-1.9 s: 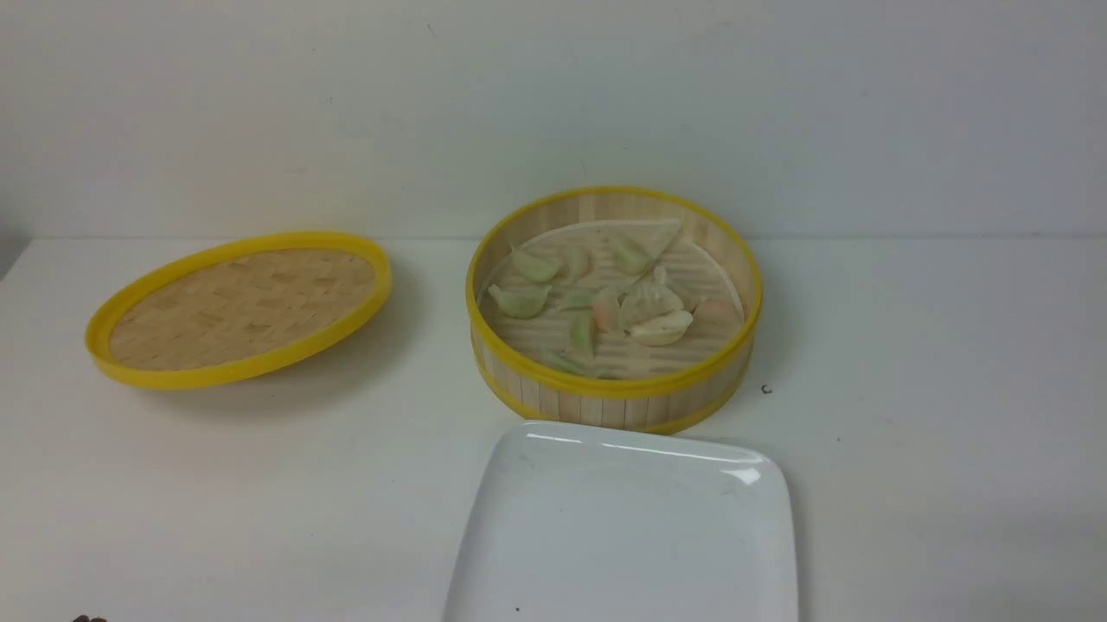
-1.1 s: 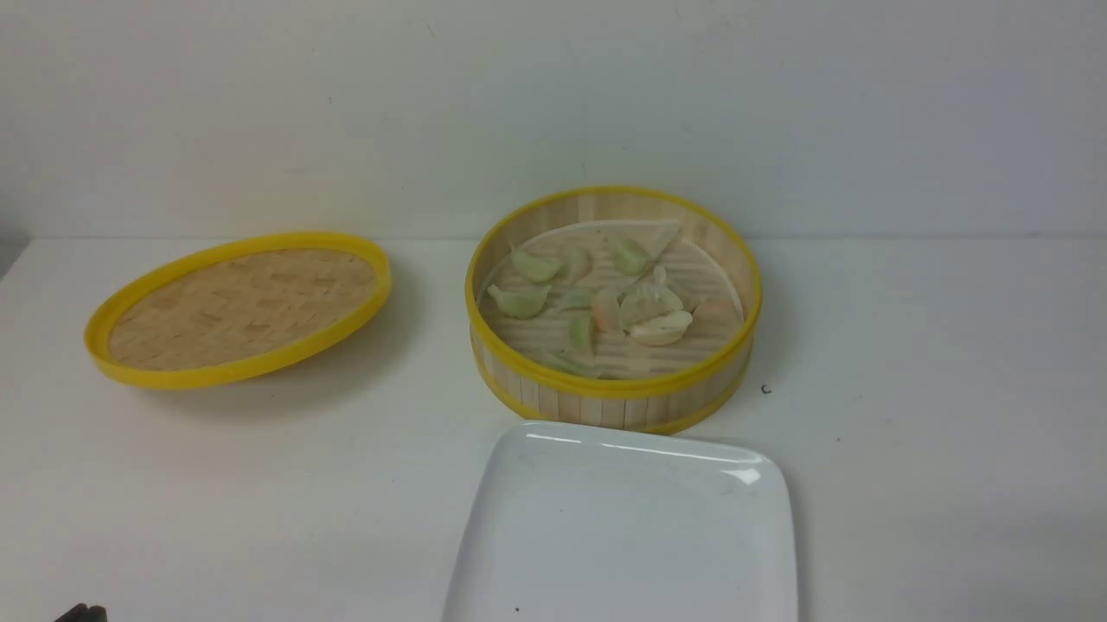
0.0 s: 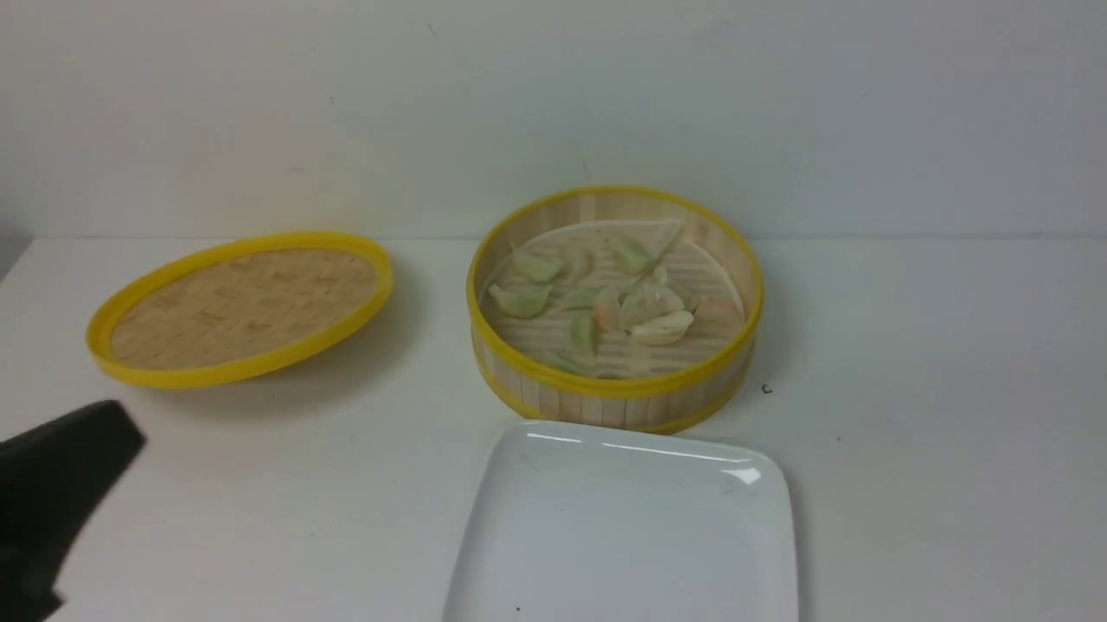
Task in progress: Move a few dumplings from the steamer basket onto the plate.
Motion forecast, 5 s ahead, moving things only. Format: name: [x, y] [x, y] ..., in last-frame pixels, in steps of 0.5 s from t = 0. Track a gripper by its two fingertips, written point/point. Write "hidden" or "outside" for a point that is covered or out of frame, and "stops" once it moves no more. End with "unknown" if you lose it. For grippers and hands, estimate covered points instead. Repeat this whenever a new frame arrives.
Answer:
pale green dumpling: [581, 333] [581, 333] [581, 333] hidden hidden hidden [573, 587] [607, 596] stops
white dumpling: [647, 306] [647, 306] [647, 306] [649, 306] [650, 306] [650, 306] [650, 306] [650, 306] [650, 306] [651, 316] [653, 333]
pink dumpling: [605, 311] [605, 311] [605, 311] hidden hidden hidden hidden [612, 365] stops
robot's left gripper: [112, 423]/[112, 423] [397, 368]/[397, 368] [523, 322]/[527, 324] [566, 318]/[601, 340] [567, 305]/[589, 321] [561, 306]/[587, 322] [564, 546]/[595, 572] [567, 403]/[579, 412] [312, 347]/[312, 347] [202, 364]/[202, 364] [194, 362]/[194, 362]
robot's right gripper: outside outside outside outside outside outside outside [967, 303]/[968, 303] [680, 288]/[709, 267] [624, 313]/[654, 292] [667, 252]/[683, 242]

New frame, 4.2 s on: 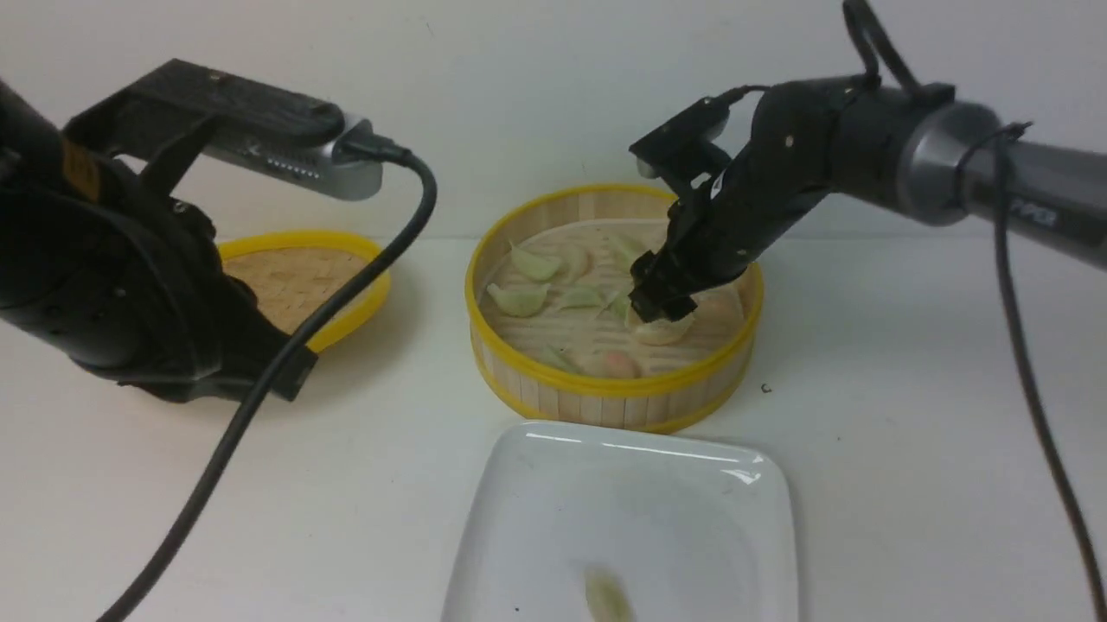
white dumpling: [650, 306] [652, 323] [653, 340] [657, 414] [661, 502] [664, 572] stops
robot's left gripper: [253, 378]/[253, 378] [194, 362]/[194, 362] [193, 362]/[193, 362] [203, 366]/[203, 366] [204, 367]/[204, 367] [231, 352]/[231, 352] [253, 293]/[253, 293] [55, 390]/[55, 390] [55, 489]/[55, 489] [10, 557]/[10, 557] outside
robot's right gripper: [642, 310]/[683, 278] [635, 299]/[649, 290] [688, 266]/[706, 257] [632, 542]/[658, 523] [750, 332]/[760, 326] outside outside stops

